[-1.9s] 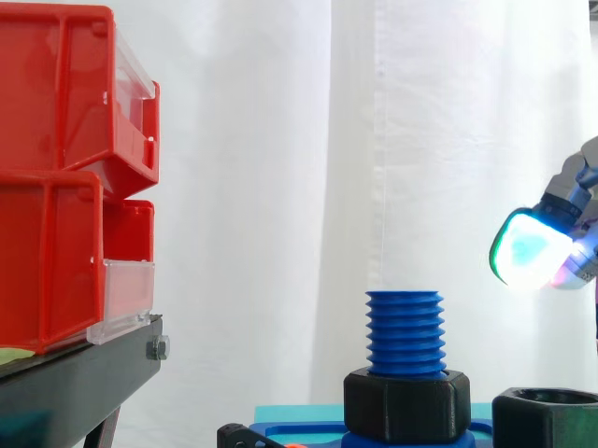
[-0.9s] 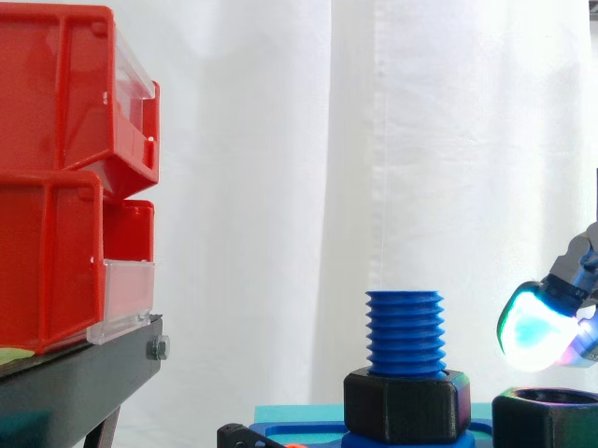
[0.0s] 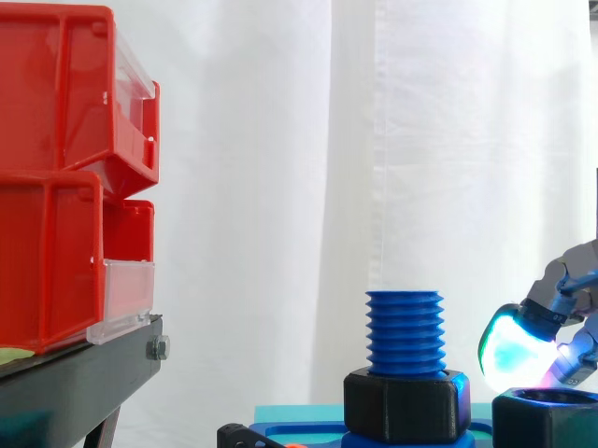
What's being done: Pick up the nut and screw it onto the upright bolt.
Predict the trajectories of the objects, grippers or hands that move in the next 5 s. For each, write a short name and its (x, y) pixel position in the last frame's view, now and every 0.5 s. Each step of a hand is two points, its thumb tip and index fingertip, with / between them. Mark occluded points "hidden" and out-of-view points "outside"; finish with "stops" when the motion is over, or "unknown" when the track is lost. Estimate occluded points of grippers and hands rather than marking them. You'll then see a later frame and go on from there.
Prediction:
black hex nut: (555, 422) (554, 422) (547, 421) (540, 420) (539, 420) (538, 420) (536, 421) stops
five-fingered robot hand: (596, 422)/(505, 386) (596, 429)/(509, 393) (588, 425)/(512, 401) (573, 412)/(503, 402) (563, 388)/(495, 385) (578, 404)/(499, 398) (592, 420)/(503, 411) (575, 413)/(479, 404) (563, 409)/(474, 403) (576, 427)/(477, 411) (571, 433)/(477, 415)

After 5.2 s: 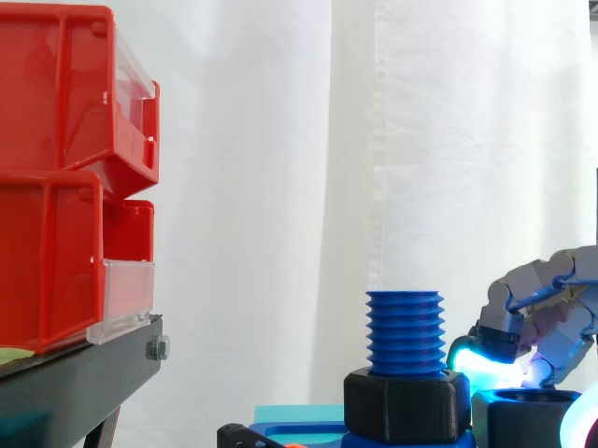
black hex nut: (533, 422) (535, 402) (563, 319) (543, 223) (430, 159) (393, 186) (400, 236) (404, 261) (403, 262) (404, 265) (406, 268)
five-fingered robot hand: (569, 435)/(477, 417) (566, 397)/(475, 409) (584, 302)/(500, 341) (556, 196)/(481, 257) (452, 125)/(370, 203) (416, 158)/(329, 229) (424, 215)/(336, 273) (427, 243)/(336, 292) (426, 243)/(337, 294) (429, 247)/(339, 298) (434, 253)/(340, 302)

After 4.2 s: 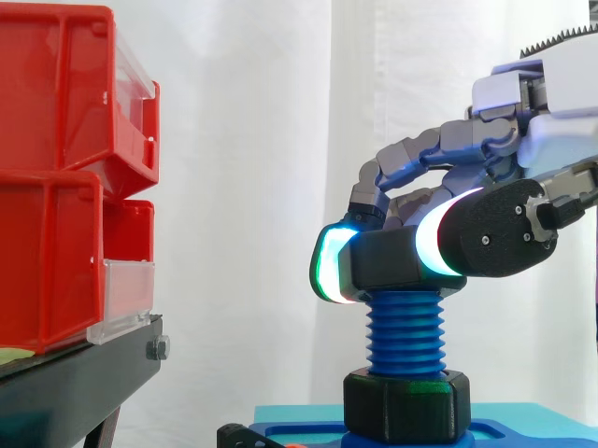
black hex nut: (403, 263) (405, 266) (407, 269) (408, 272) (407, 271) (406, 271) (402, 274) (399, 280) (402, 281) stops
five-fingered robot hand: (425, 244)/(338, 295) (431, 249)/(340, 299) (436, 255)/(341, 304) (441, 260)/(342, 307) (443, 261)/(342, 309) (444, 262)/(343, 311) (449, 268)/(345, 315) (457, 277)/(350, 319) (464, 278)/(346, 317) (467, 270)/(330, 313) (458, 226)/(320, 298)

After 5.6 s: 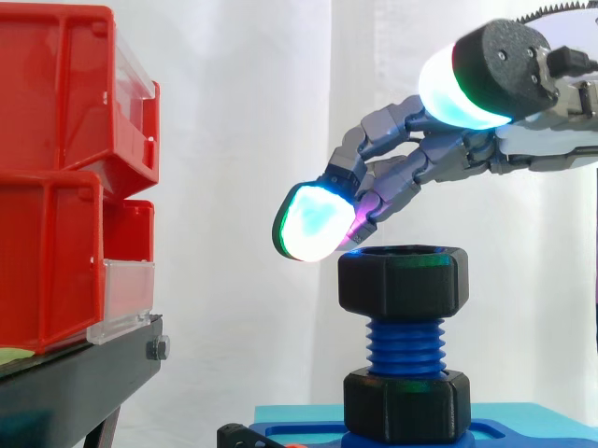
five-fingered robot hand: (428, 83)/(302, 254) (427, 92)/(311, 266) (427, 102)/(320, 277) (425, 120)/(332, 282) (426, 144)/(356, 292) (426, 168)/(381, 302) (427, 182)/(397, 307) (430, 156)/(380, 285) (418, 106)/(316, 237) (403, 105)/(278, 266) (411, 129)/(288, 287)

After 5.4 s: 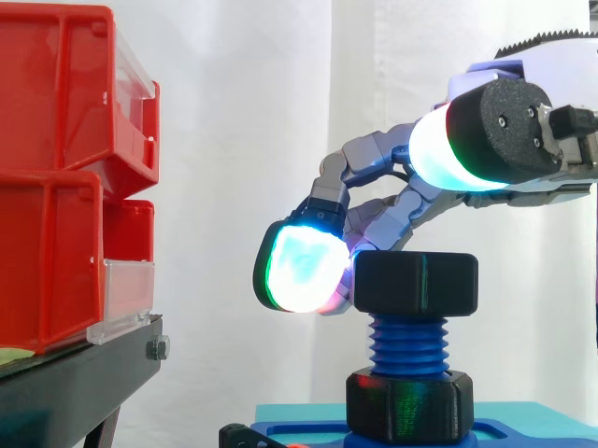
five-fingered robot hand: (418, 149)/(295, 304) (422, 167)/(319, 315) (427, 185)/(343, 326) (421, 183)/(370, 321) (422, 173)/(348, 298) (414, 147)/(308, 269) (406, 122)/(276, 278) (411, 127)/(285, 298) (421, 146)/(312, 307) (419, 156)/(331, 314) (425, 170)/(364, 323)

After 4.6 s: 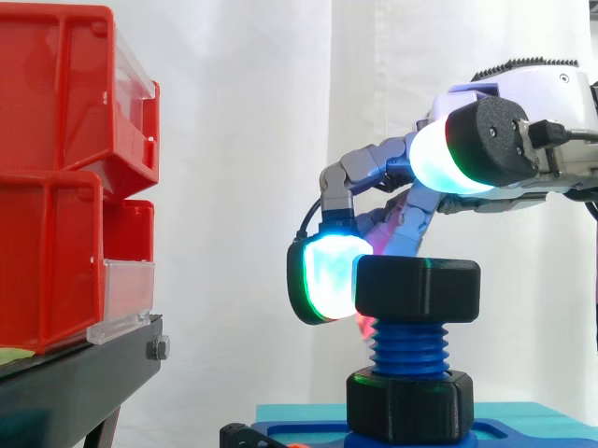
five-fingered robot hand: (419, 157)/(335, 315) (427, 174)/(372, 325) (423, 138)/(367, 284) (422, 113)/(357, 255) (428, 130)/(332, 268) (434, 148)/(306, 281) (439, 163)/(293, 295) (437, 169)/(330, 308) (433, 178)/(352, 315) (428, 184)/(361, 318) (433, 193)/(383, 322)

